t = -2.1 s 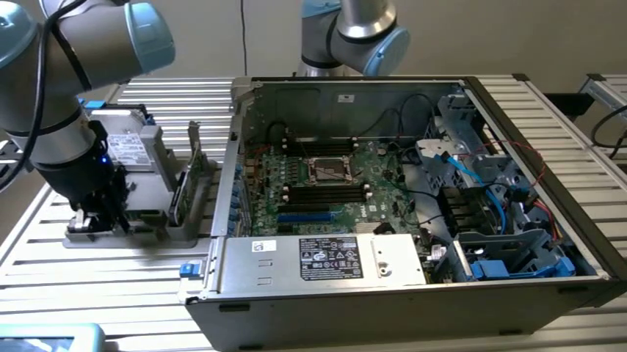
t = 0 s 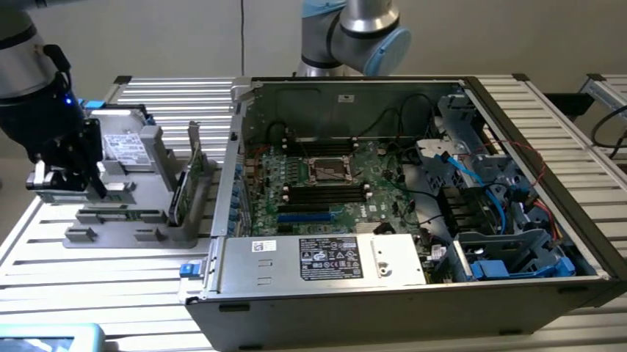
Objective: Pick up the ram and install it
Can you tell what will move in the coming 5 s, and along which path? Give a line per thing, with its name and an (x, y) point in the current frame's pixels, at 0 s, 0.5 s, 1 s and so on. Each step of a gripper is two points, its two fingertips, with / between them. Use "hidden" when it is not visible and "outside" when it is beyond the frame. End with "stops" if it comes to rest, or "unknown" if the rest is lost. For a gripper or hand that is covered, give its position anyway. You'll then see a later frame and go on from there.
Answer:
green RAM stick: (86, 197) (86, 188) (88, 179) (91, 170) (98, 157) (111, 149) (127, 143) (148, 142) (168, 141) (188, 141) (208, 140)
gripper: (99, 196)/(98, 198) (100, 187)/(99, 189) (104, 178)/(103, 180) (110, 168)/(109, 170) (118, 156)/(117, 159) (131, 146)/(130, 148) (149, 143)/(149, 145) (170, 142)/(169, 144) (190, 141)/(189, 143) (209, 140)/(209, 143) (229, 140)/(229, 142)

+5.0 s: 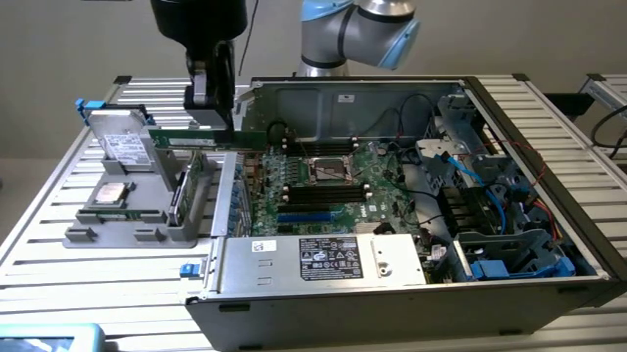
green RAM stick: (208, 140) (229, 139) (249, 138) (268, 137) (284, 136) (299, 134) (315, 132) (319, 128) (324, 124) (328, 120) (332, 116)
gripper: (229, 140)/(229, 142) (249, 139)/(249, 141) (269, 138)/(268, 140) (288, 138)/(288, 140) (307, 137)/(307, 139) (325, 136)/(325, 138) (331, 131)/(331, 133) (337, 127)/(338, 129) (343, 122)/(343, 124) (346, 118)/(346, 119) (345, 116)/(345, 118)

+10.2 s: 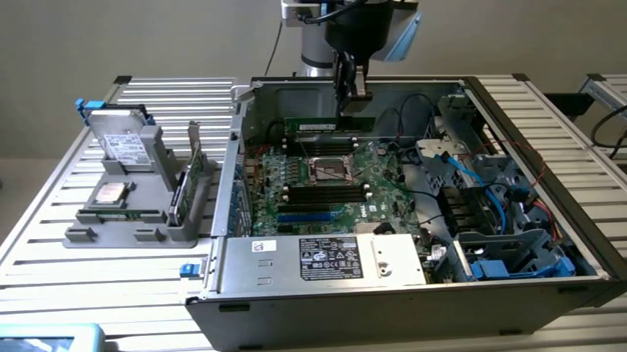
green RAM stick: (329, 125) (329, 127) (329, 129) (330, 132) (330, 135) (330, 138) (330, 141) (330, 145) (330, 149) (330, 152) (330, 156)
gripper: (342, 124)/(343, 125) (342, 124)/(343, 126) (342, 127)/(342, 129) (342, 132)/(342, 133) (342, 134)/(343, 136) (343, 136)/(343, 138) (343, 140)/(343, 141) (343, 144)/(343, 145) (342, 148)/(343, 149) (342, 152)/(342, 153) (342, 155)/(342, 157)

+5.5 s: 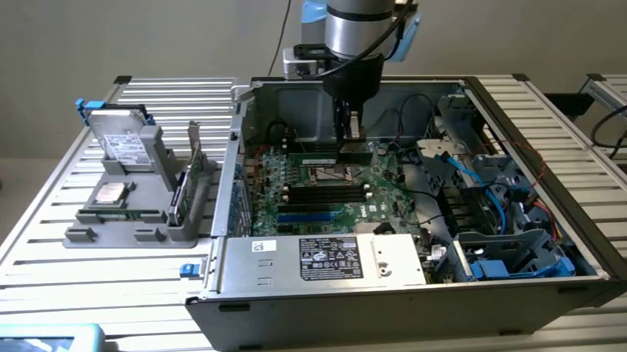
green RAM stick: (330, 159) (330, 161) (330, 164) (330, 165) (330, 166) (330, 167) (329, 170) (329, 171) (329, 172) (329, 175) (328, 179)
gripper: (342, 158)/(342, 160) (342, 162)/(342, 163) (342, 163)/(342, 164) (341, 164)/(342, 165) (341, 164)/(342, 166) (341, 166)/(341, 168) (341, 169)/(341, 171) (341, 170)/(341, 171) (340, 171)/(341, 172) (340, 174)/(340, 175) (339, 177)/(340, 179)

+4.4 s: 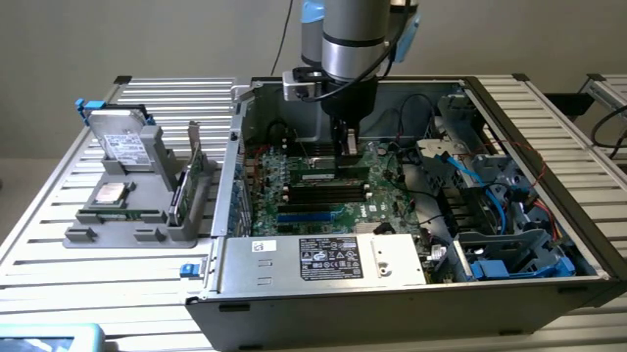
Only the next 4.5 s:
green RAM stick: (329, 174) (329, 178) (328, 181) (328, 182) (328, 184) stops
gripper: (340, 173)/(340, 175) (339, 177)/(340, 178) (339, 179)/(340, 181) (339, 181)/(340, 183) (339, 183)/(340, 184) stops

